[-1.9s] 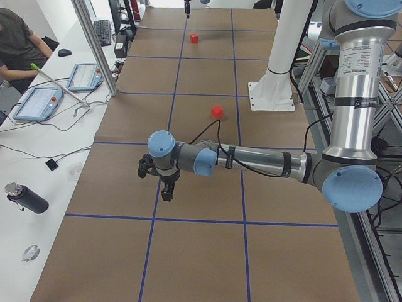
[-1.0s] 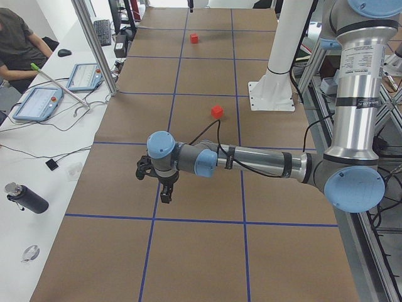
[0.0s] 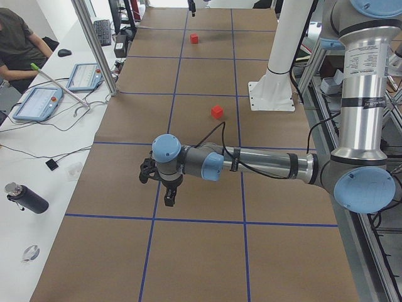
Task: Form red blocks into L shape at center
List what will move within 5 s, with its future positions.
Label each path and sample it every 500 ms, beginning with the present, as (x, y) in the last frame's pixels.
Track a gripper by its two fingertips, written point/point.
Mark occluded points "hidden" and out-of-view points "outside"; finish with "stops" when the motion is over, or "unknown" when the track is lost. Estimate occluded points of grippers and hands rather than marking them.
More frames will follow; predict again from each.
red cube: (194, 38) (194, 38) (194, 38) (194, 38) (194, 38) (192, 42) (187, 47) (184, 54) (185, 66) (186, 77) (187, 88)
robot's left gripper: (172, 202)/(177, 182) (175, 200)/(180, 179) (176, 197)/(182, 177) (176, 197)/(181, 177) (176, 196)/(181, 176) (176, 196)/(181, 176) (175, 193)/(181, 173) (174, 188)/(180, 169) (176, 184)/(182, 165) stops
robot's right gripper: (194, 17)/(191, 12) (196, 24)/(192, 19) (197, 32)/(192, 28) (196, 37)/(192, 32) (196, 39)/(193, 34) (196, 41)/(194, 37) (191, 38)/(189, 35) (186, 55)/(186, 52) (187, 78)/(188, 74) (186, 86)/(188, 82) (188, 91)/(190, 87)

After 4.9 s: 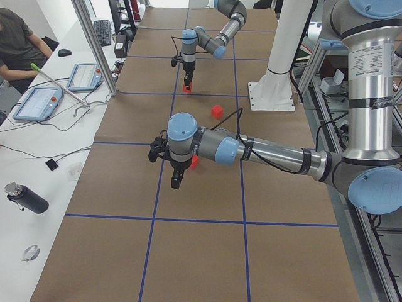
robot's left gripper: (177, 185)/(183, 165) (177, 184)/(183, 165) (176, 184)/(183, 165) (176, 184)/(183, 165) (176, 184)/(183, 164) (173, 181)/(180, 161) (173, 163)/(174, 143) (191, 139)/(186, 123) (219, 120)/(209, 109) (228, 110)/(218, 101) (226, 110)/(217, 101)
robot's right gripper: (188, 90)/(190, 86) (190, 93)/(192, 88) (191, 94)/(192, 89) (192, 94)/(193, 89) (192, 94)/(193, 88) (191, 92)/(193, 84) (191, 69)/(194, 63) (189, 48)/(190, 43) (187, 41)/(188, 35) stops

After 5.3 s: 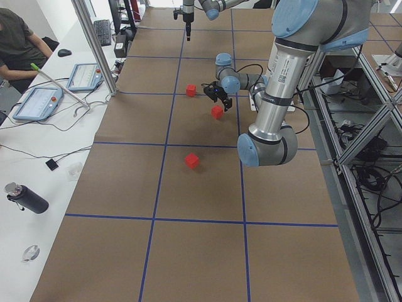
red cube: (217, 111) (215, 108) (214, 105) (211, 101) (208, 96) (205, 92) (202, 91) (199, 91) stops
robot's left gripper: (225, 112)/(216, 103) (224, 115)/(215, 107) (220, 113)/(215, 109) (213, 97)/(210, 91) (209, 95)/(210, 89) (205, 93)/(208, 88) (201, 94)/(204, 89) (200, 93)/(202, 88) stops

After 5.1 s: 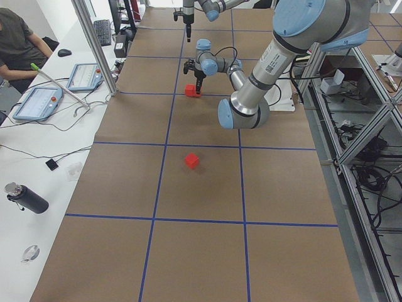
robot's left gripper: (198, 94)/(199, 89) (197, 94)/(199, 89) (197, 94)/(199, 89) (197, 94)/(199, 89) (197, 95)/(199, 90) (196, 95)/(199, 86) (194, 88)/(197, 78) (185, 107)/(187, 96) (186, 145)/(184, 131) (187, 157)/(177, 146) (189, 162)/(178, 151)

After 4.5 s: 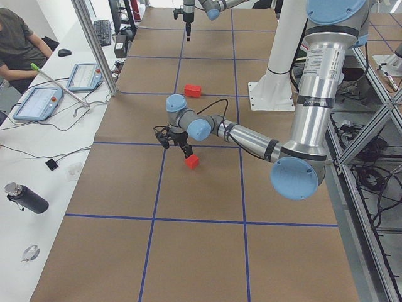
red cube: (192, 160) (192, 160) (192, 160) (192, 160) (189, 156) (183, 145) (175, 112) (180, 103) (185, 95) stops
robot's left gripper: (187, 158)/(177, 146) (189, 162)/(178, 151) (194, 162)/(182, 152) (197, 166)/(186, 156) (197, 166)/(188, 157) (185, 145)/(179, 139) (181, 111)/(173, 107) (186, 93)/(178, 92) (190, 94)/(183, 92) stops

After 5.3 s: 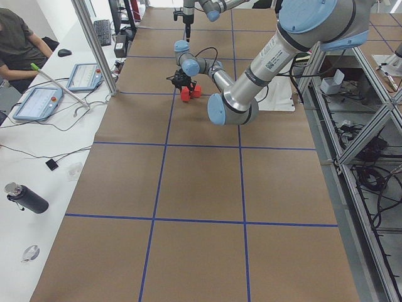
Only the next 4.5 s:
robot's left gripper: (190, 95)/(182, 94) (191, 94)/(183, 93) (192, 94)/(183, 92) (194, 93)/(181, 90) (192, 92)/(179, 89) (194, 99)/(181, 96) (196, 103)/(183, 101) (197, 104)/(184, 101) stops

